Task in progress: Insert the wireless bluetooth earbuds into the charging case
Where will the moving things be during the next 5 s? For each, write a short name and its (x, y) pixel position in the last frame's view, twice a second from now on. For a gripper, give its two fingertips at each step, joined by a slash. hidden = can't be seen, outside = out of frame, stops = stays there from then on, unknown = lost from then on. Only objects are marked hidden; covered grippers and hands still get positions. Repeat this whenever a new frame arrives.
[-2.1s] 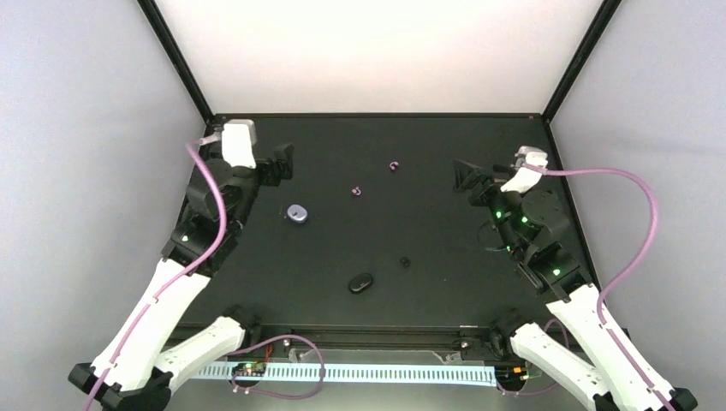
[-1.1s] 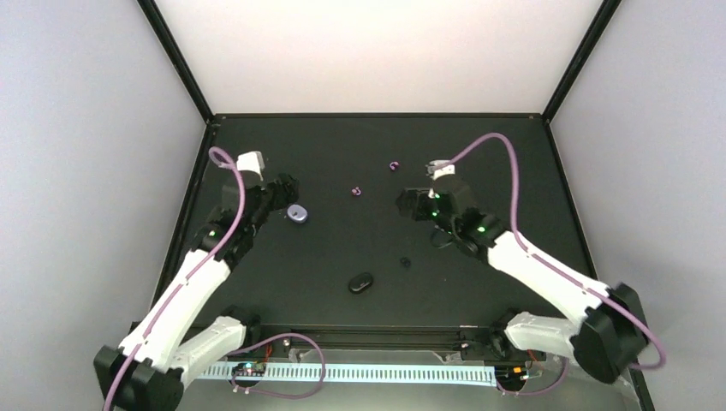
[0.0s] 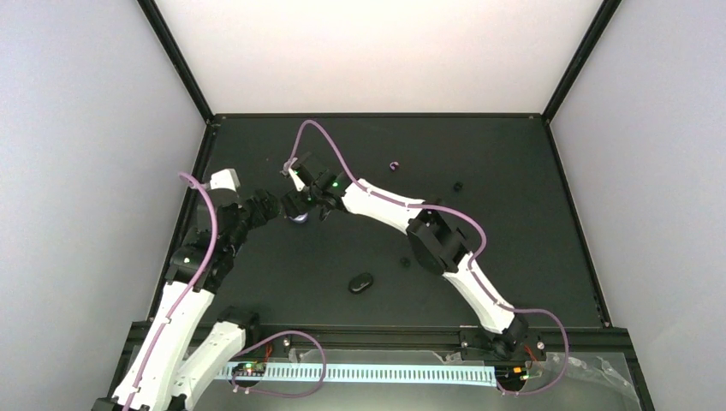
right gripper: (285, 200)/(293, 218) (287, 205)/(298, 222) (290, 210)/(302, 226) (296, 216)/(308, 230) (325, 228)/(338, 244) (302, 215)/(315, 230) (291, 210)/(304, 226) (285, 211)/(297, 226) (284, 217)/(296, 232) (285, 219)/(298, 233) (298, 225)/(311, 238)

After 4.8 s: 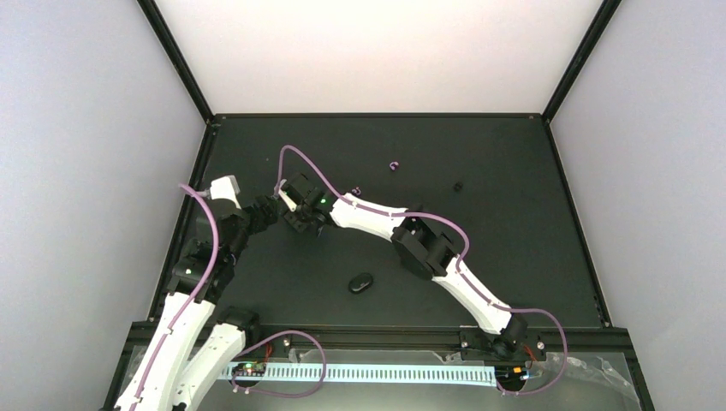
left gripper: (278, 202)/(282, 217) (282, 203)/(285, 218) (292, 205)/(292, 219) (300, 206)/(300, 218) (304, 207)/(302, 218) (305, 208)/(304, 218) (305, 208)/(304, 218) (312, 213)/(312, 224) (334, 228)/(334, 237) (361, 240)/(361, 251) (371, 242)/(370, 254)
right gripper: (287, 220)/(299, 233) (322, 235)/(335, 249) (341, 243)/(355, 257) (345, 241)/(359, 255) (345, 239)/(360, 254) (344, 241)/(358, 256) (341, 242)/(356, 257) (347, 240)/(358, 255) (360, 238)/(364, 256) (366, 240)/(369, 258) (366, 243)/(369, 261)

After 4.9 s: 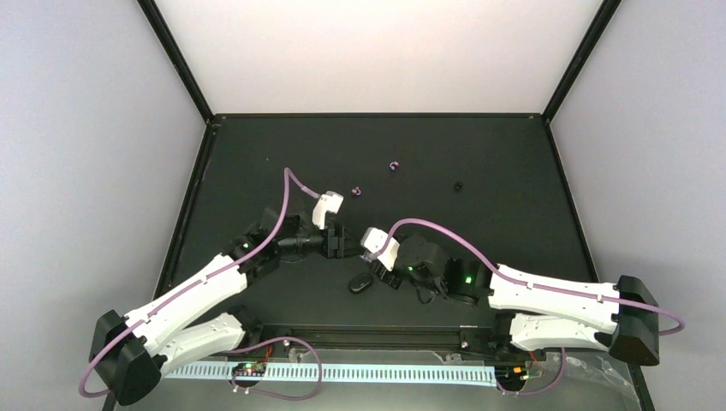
lavender charging case: (370, 250) (370, 250) (371, 249) (371, 249) (363, 238) (348, 235) (342, 241) (341, 245) (341, 242) stops
left gripper: (371, 242)/(370, 254) (372, 241)/(371, 254) (373, 242)/(372, 254) (373, 242)/(372, 254) (367, 234)/(367, 247) (348, 232)/(351, 245) (344, 237)/(345, 252) stops
right gripper: (366, 243)/(369, 261) (366, 242)/(369, 260) (367, 241)/(369, 260) (368, 240)/(369, 261) (366, 227)/(356, 266) (397, 199)/(375, 234) (377, 214)/(362, 250) (365, 216)/(350, 252) (366, 210)/(348, 245) (370, 205)/(349, 236) (373, 202)/(353, 235)

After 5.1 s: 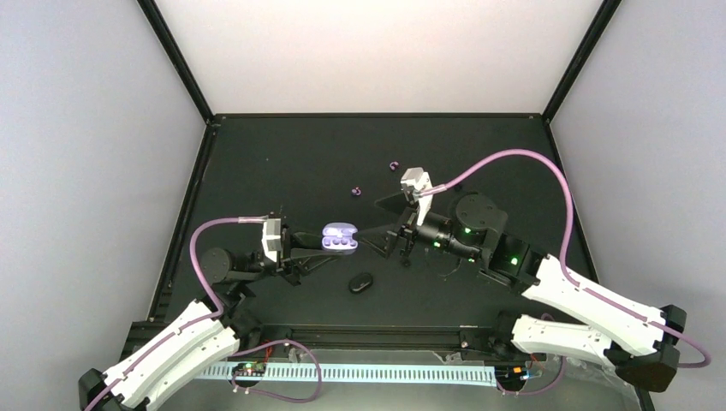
lavender charging case: (339, 237) (338, 240) (334, 247) (332, 250) (329, 253) stops
left gripper: (341, 238)/(344, 253) (340, 240)/(343, 255) (336, 247)/(338, 263) (335, 250)/(337, 266) (332, 253)/(334, 269) stops
right gripper: (374, 202)/(354, 235) (413, 189)/(382, 222) (407, 215)/(412, 235) (442, 201)/(446, 216) (455, 189)/(459, 204) (451, 172)/(459, 184) (447, 173)/(457, 184) (448, 172)/(458, 184) (450, 176)/(460, 185) (452, 180)/(460, 186) (453, 182)/(460, 186)

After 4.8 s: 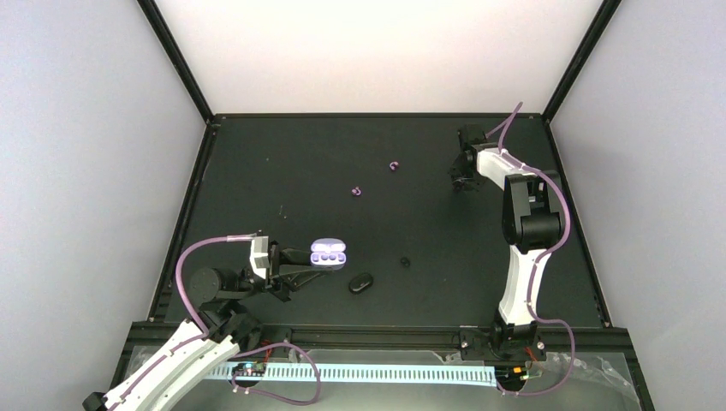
black earbud: (457, 186) (457, 186) (456, 187) hidden hidden hidden (424, 251) stops
right gripper: (453, 182)/(461, 186) (453, 182)/(460, 187) (452, 183)/(459, 188) (447, 189)/(453, 194) (429, 223)/(435, 230) (423, 241)/(428, 248) (420, 242)/(426, 248) (413, 238)/(421, 246) (415, 246)/(426, 251) stops

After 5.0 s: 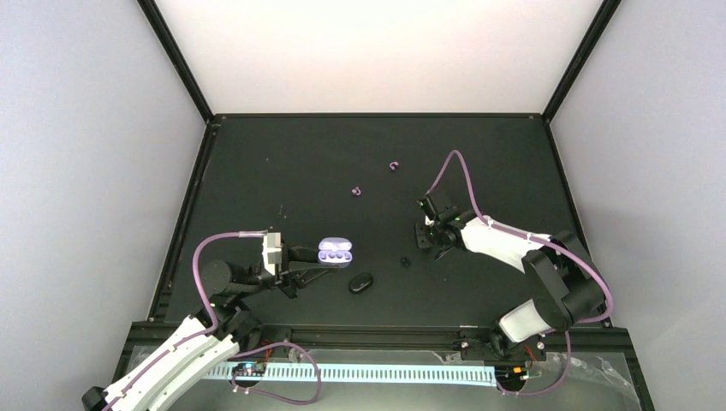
lavender charging case: (336, 252) (336, 252) (336, 252) (336, 252) (336, 252) (336, 252) (337, 255) (340, 262) (343, 269) stops
black earbud: (424, 252) (424, 252) (424, 252) (424, 252) (425, 251) hidden (390, 237) (380, 248) (364, 266) (355, 276) (353, 277)
left gripper: (339, 252)/(340, 267) (339, 252)/(340, 267) (339, 252)/(340, 267) (339, 252)/(340, 267) (339, 252)/(340, 267) (339, 252)/(340, 267) (341, 255)/(341, 271) (343, 262)/(342, 278) (346, 269)/(344, 285) (347, 273)/(345, 289) (346, 275)/(344, 291)
right gripper: (419, 248)/(429, 251) (420, 248)/(429, 252) (421, 249)/(429, 252) (422, 249)/(429, 252) (422, 249)/(429, 251) (423, 241)/(429, 245) (405, 235)/(407, 241) (382, 246)/(382, 252) (365, 262)/(366, 269) (356, 272)/(357, 279) (355, 274)/(356, 281)

